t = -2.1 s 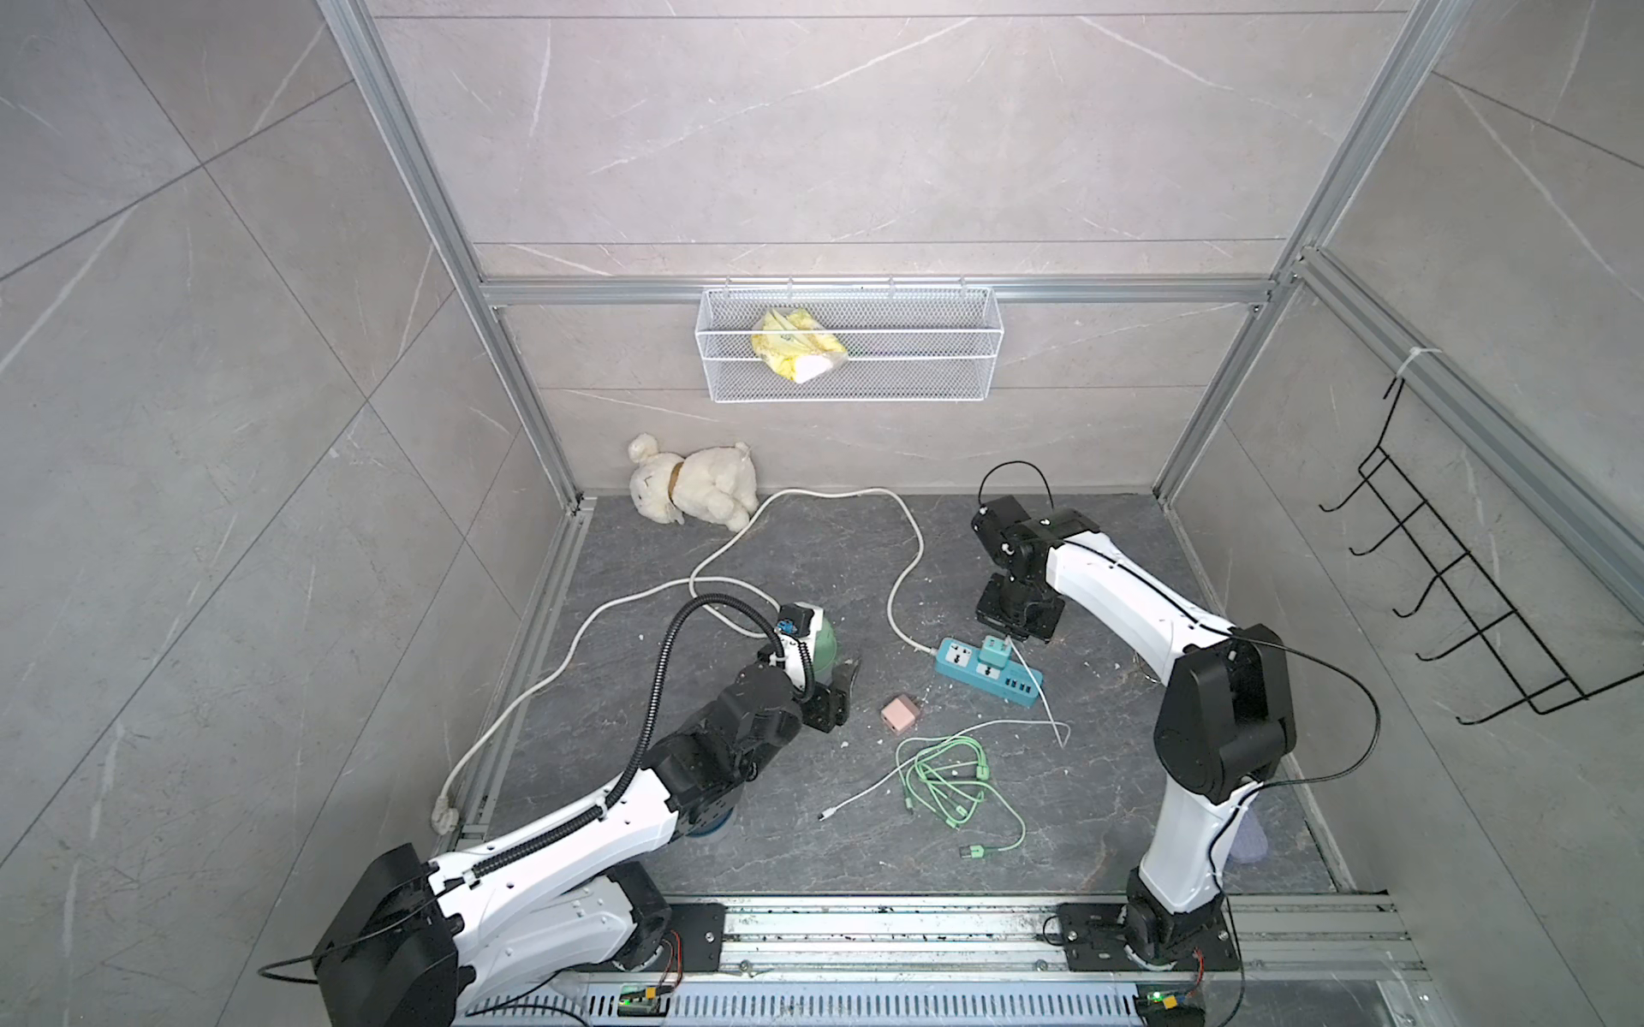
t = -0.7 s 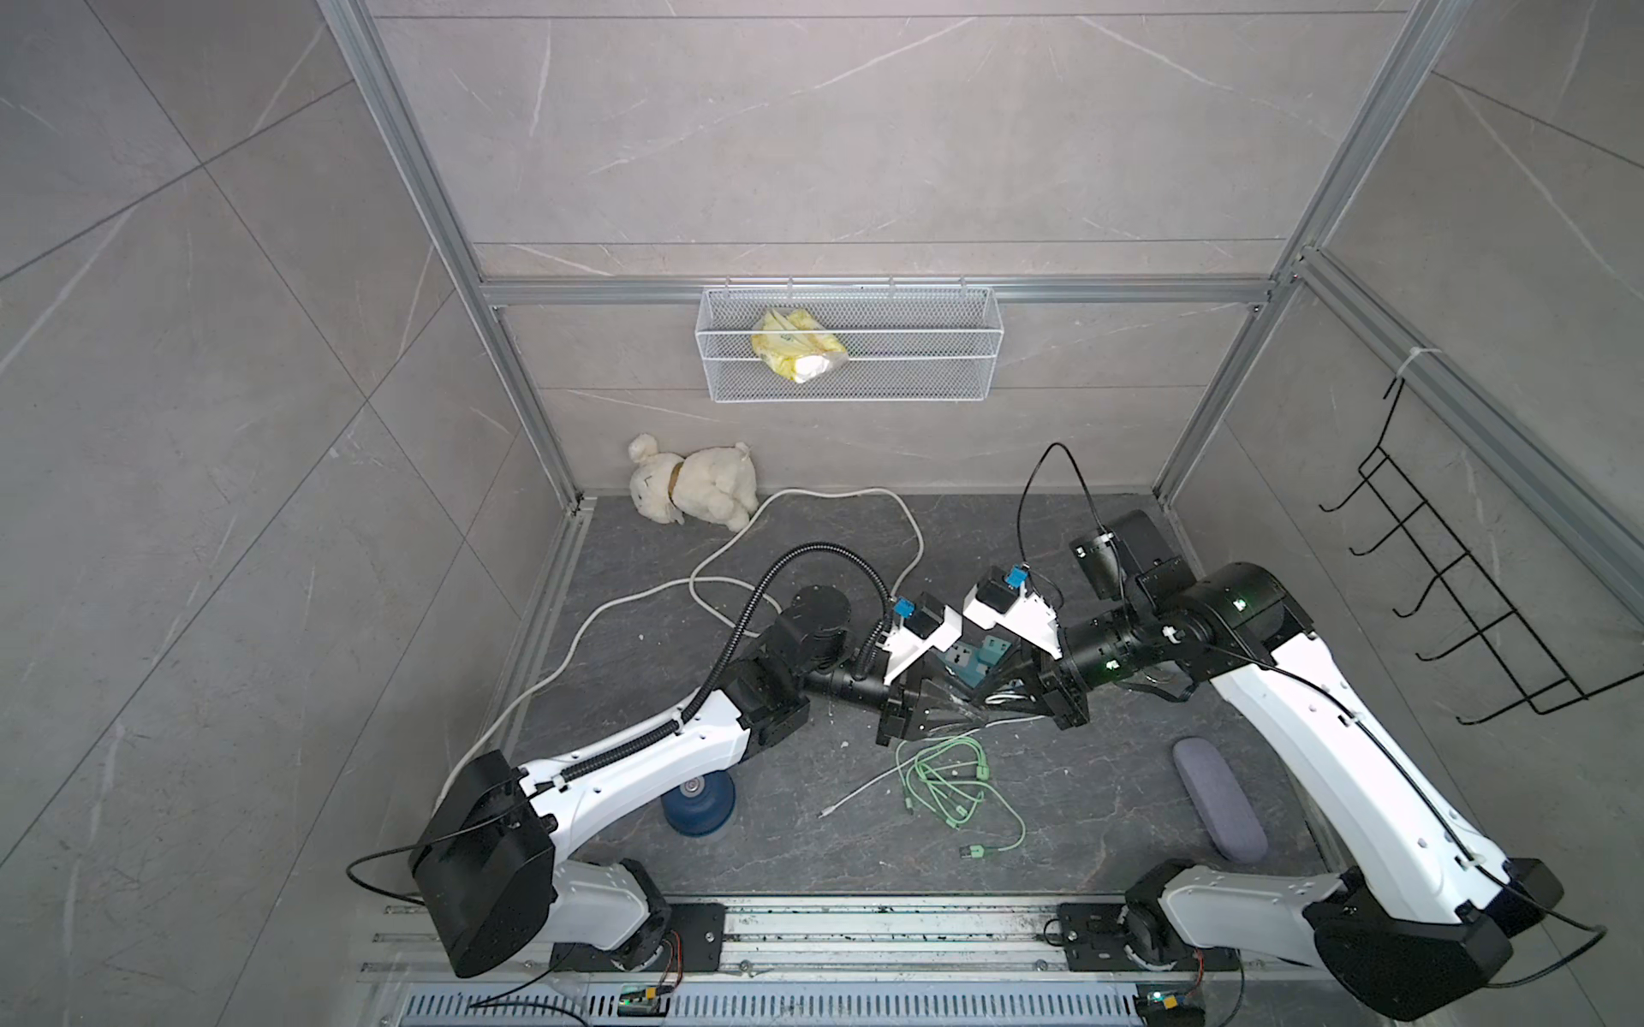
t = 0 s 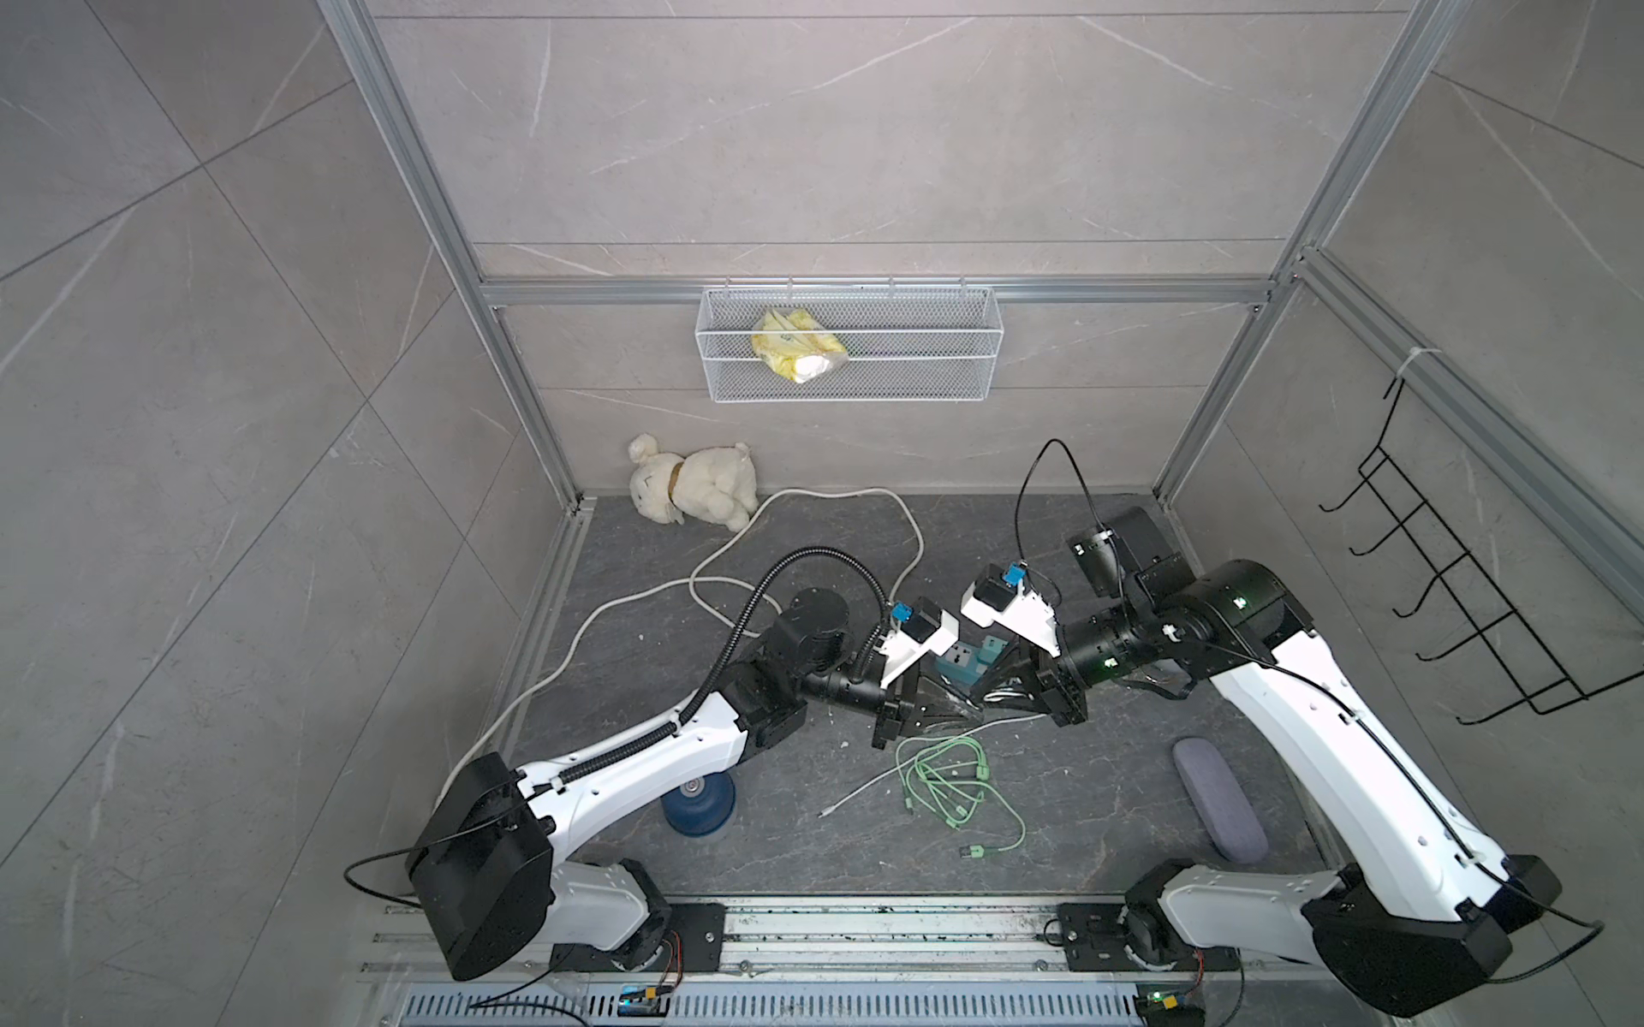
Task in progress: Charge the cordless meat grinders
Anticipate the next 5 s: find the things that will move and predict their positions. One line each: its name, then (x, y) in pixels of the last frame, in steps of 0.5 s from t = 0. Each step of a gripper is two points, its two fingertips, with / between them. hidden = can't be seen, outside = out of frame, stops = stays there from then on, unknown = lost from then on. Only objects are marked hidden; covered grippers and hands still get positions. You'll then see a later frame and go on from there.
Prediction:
robot's left gripper: (981, 718)/(981, 721) (988, 667)/(989, 671) (996, 641)/(997, 644) (993, 645)/(995, 649) (996, 646)/(997, 650) (1002, 649)/(1003, 653) (1000, 632)/(1015, 668) (884, 629)/(922, 662) (821, 618)/(867, 628) (810, 612)/(857, 621) (801, 619)/(847, 627)
robot's right gripper: (973, 699)/(973, 695) (1016, 591)/(1054, 590) (1001, 639)/(1030, 669) (990, 632)/(1005, 657) (1001, 635)/(1010, 653) (1000, 642)/(1005, 652) (1010, 646)/(1011, 650) (1024, 641)/(1027, 644) (1012, 649)/(1016, 650) (1005, 634)/(1009, 635) (1006, 634)/(1010, 635)

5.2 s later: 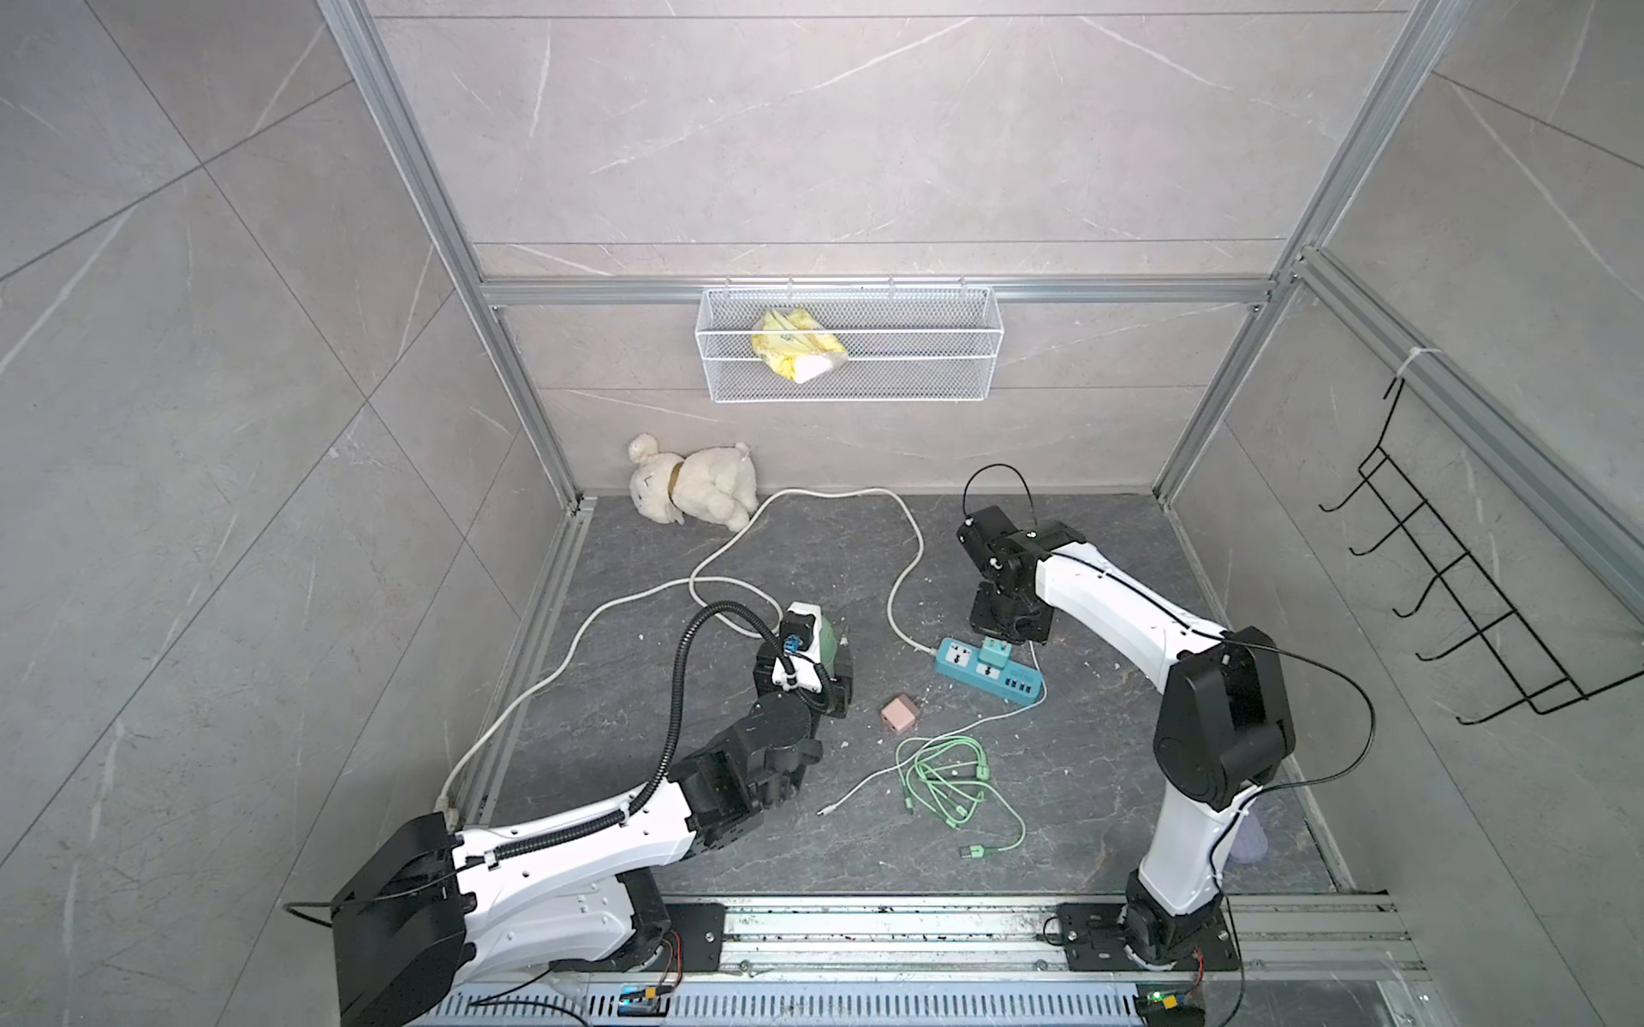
robot's left gripper: (800, 620)/(847, 627) (799, 619)/(846, 627) (799, 620)/(845, 628) (796, 620)/(843, 628) (796, 621)/(843, 629) (796, 621)/(842, 629) (795, 621)/(842, 630) (787, 629)/(836, 637) (807, 735)/(848, 741) (816, 791)/(852, 806) (839, 802)/(858, 814)
robot's right gripper: (1006, 635)/(1009, 636) (1007, 636)/(1010, 637) (1006, 637)/(1009, 638) (1007, 638)/(1010, 640) (1006, 640)/(1009, 641) (1004, 641)/(1007, 642) (991, 637)/(1018, 647) (1026, 610)/(1066, 629) (1030, 609)/(1069, 617) (1029, 618)/(1064, 624) (1019, 621)/(1053, 626)

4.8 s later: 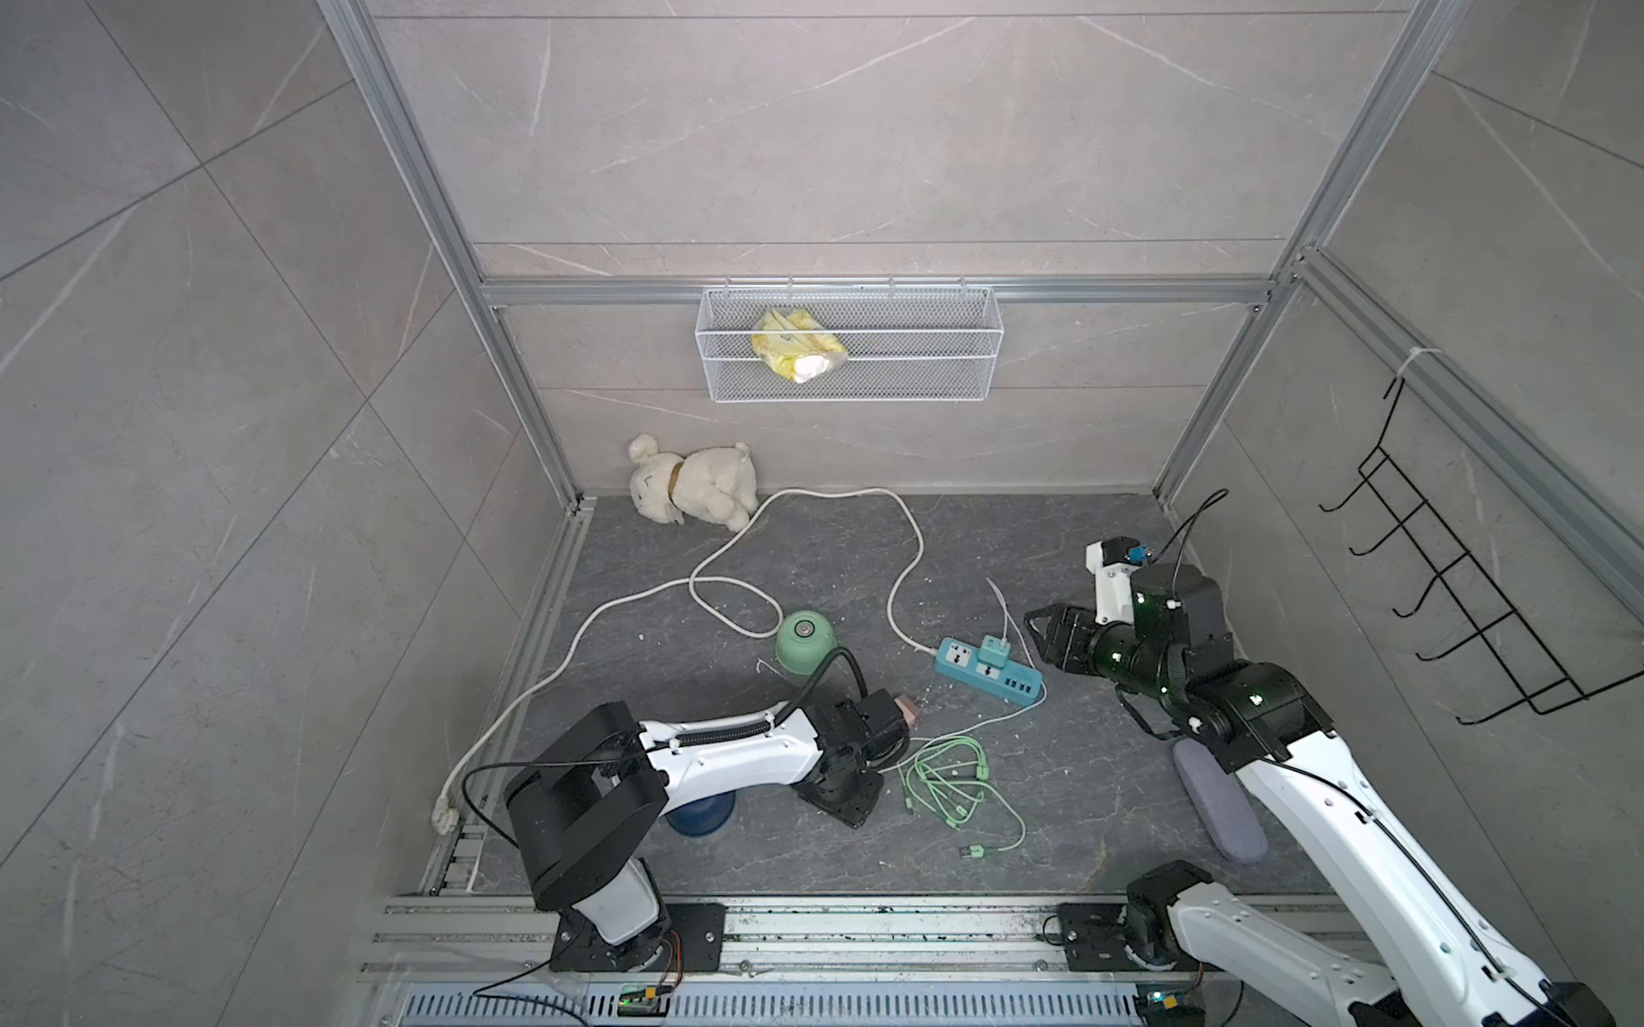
robot's left gripper: (832, 799)/(859, 814) (850, 795)/(861, 803) (850, 769)/(850, 770) (851, 732)/(853, 732) (874, 697)/(875, 698) (895, 705)/(896, 706) (881, 692)/(894, 718) (855, 710)/(873, 747) (869, 717)/(876, 734) (874, 726)/(875, 729) (883, 736)/(883, 739)
robot's right gripper: (1026, 618)/(1060, 623) (1018, 621)/(1053, 626) (1015, 619)/(1049, 622) (989, 648)/(1018, 649) (923, 676)/(935, 652) (898, 699)/(897, 681) (901, 698)/(901, 698) (918, 700)/(917, 699) (915, 699)/(915, 698) (910, 696)/(910, 694) (894, 722)/(888, 689)

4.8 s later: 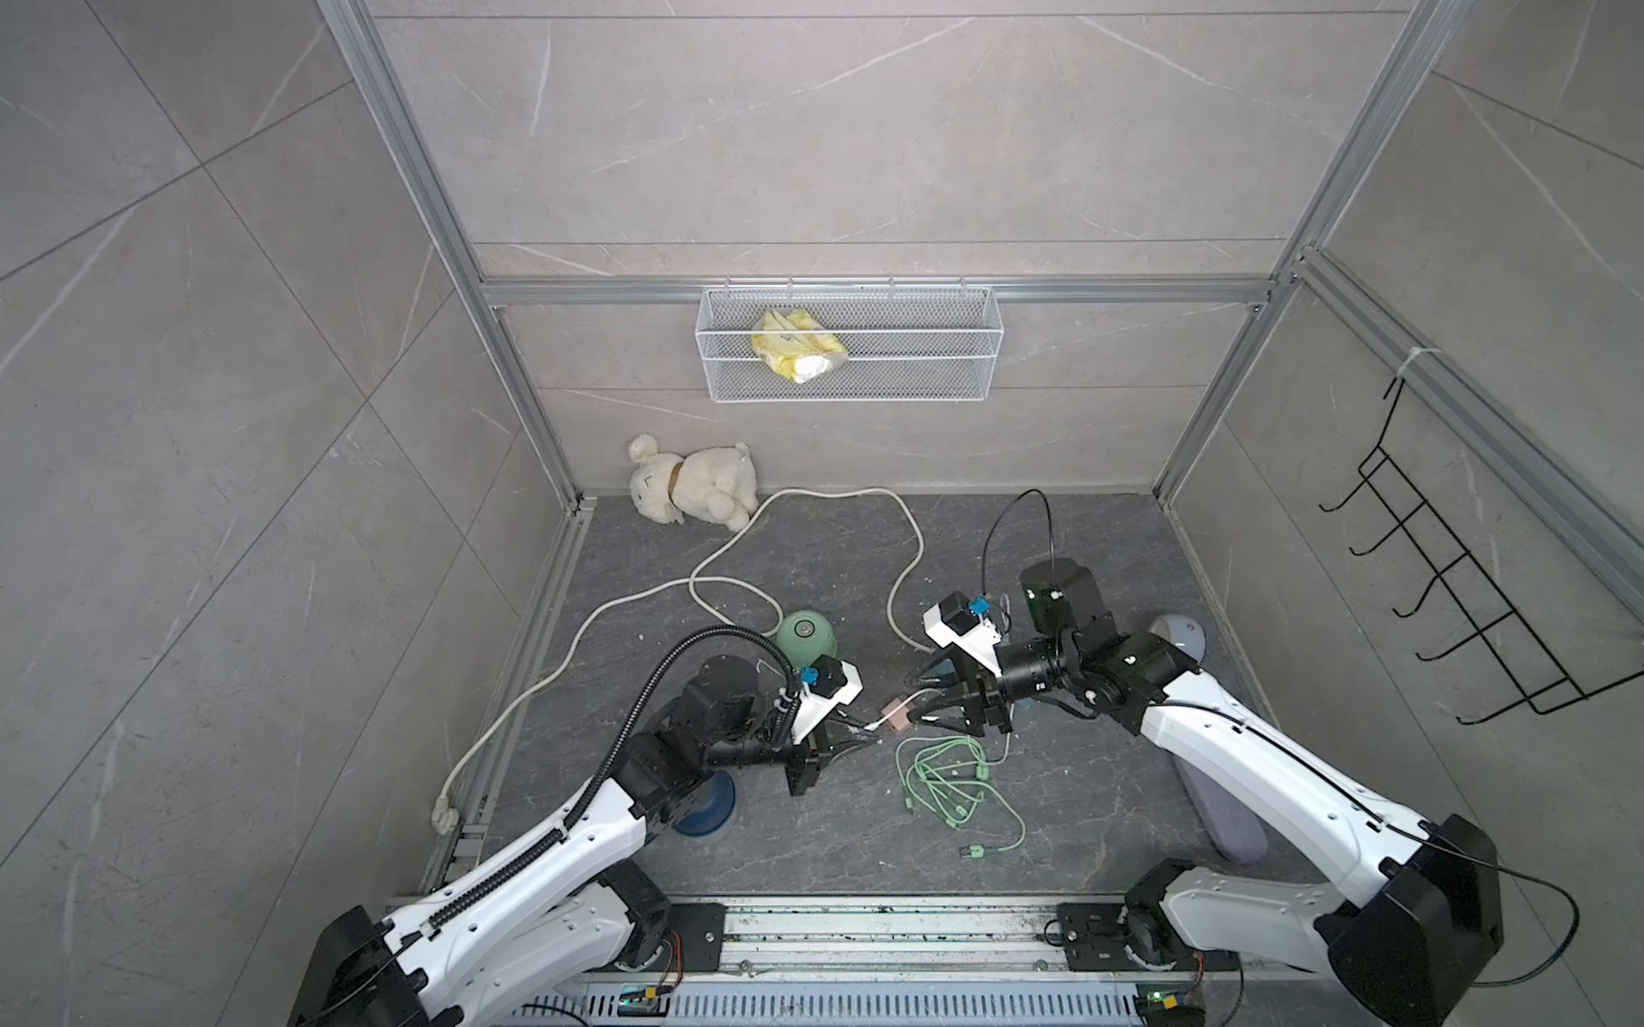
white charging cable: (984, 724) (982, 730) (980, 736) (982, 737) (982, 736) (971, 738) (961, 736) stops
robot's left gripper: (874, 734)/(875, 737) (886, 743)/(887, 746) (887, 745)/(888, 748) (871, 714)/(884, 759) (753, 643)/(818, 661) (728, 660)/(785, 647) (741, 638)/(789, 625) (755, 629)/(798, 621) (762, 632)/(800, 626) stops
robot's right gripper: (909, 717)/(905, 684) (891, 740)/(885, 717) (887, 740)/(884, 729) (884, 736)/(884, 734) (897, 661)/(898, 661) (857, 668)/(858, 668) (845, 647)/(846, 647) (841, 633)/(842, 633) stops

